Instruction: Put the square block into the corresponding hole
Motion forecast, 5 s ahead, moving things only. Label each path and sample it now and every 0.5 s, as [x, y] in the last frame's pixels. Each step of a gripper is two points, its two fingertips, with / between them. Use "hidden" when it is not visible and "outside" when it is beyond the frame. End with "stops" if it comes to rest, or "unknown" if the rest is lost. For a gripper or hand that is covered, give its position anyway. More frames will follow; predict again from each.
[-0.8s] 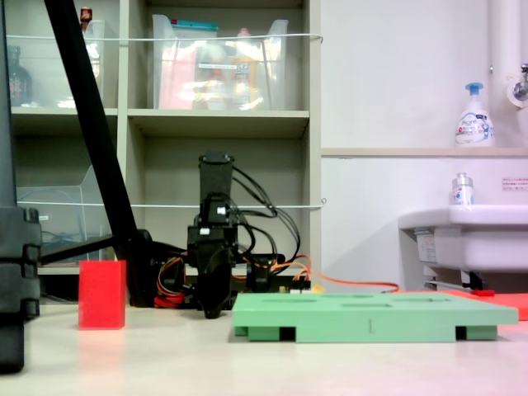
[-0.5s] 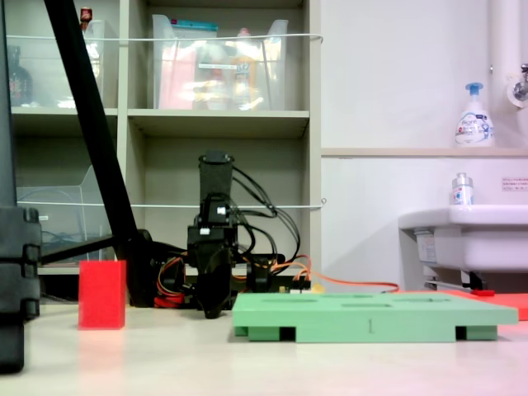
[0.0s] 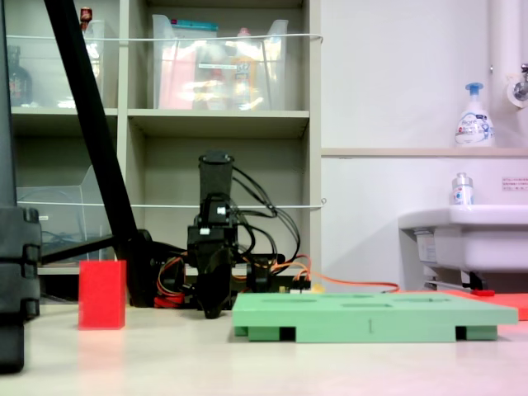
red square block: [102, 295] [102, 295] [102, 295] [102, 295] [102, 295] [110, 294] [118, 291] [164, 253] [249, 245] [325, 262] [339, 266]
black robot gripper: [209, 316]/[215, 316] [178, 272]/[202, 278] [147, 229]/[189, 240] [90, 213]/[166, 239] [46, 254]/[149, 293] [72, 292]/[141, 304] [90, 295]/[146, 302] [141, 252]/[193, 258] [225, 245]/[277, 248] [298, 266]/[352, 263] [312, 273]/[366, 269]

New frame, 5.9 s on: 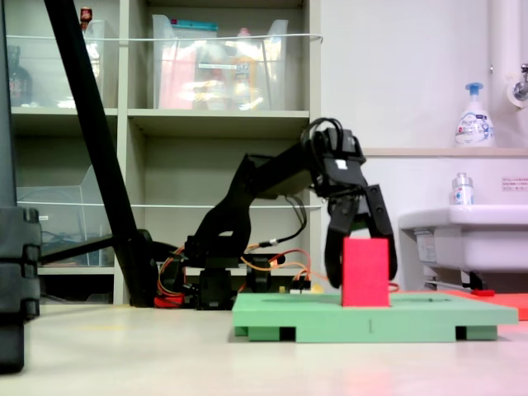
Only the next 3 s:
red square block: [365, 275] [365, 284] [365, 294] stops
black robot gripper: [337, 286]/[392, 279] [327, 293]/[394, 289] [317, 301]/[397, 300] [315, 204]/[359, 203] [293, 98]/[300, 97] [225, 217]/[233, 216] [209, 312]/[215, 312]

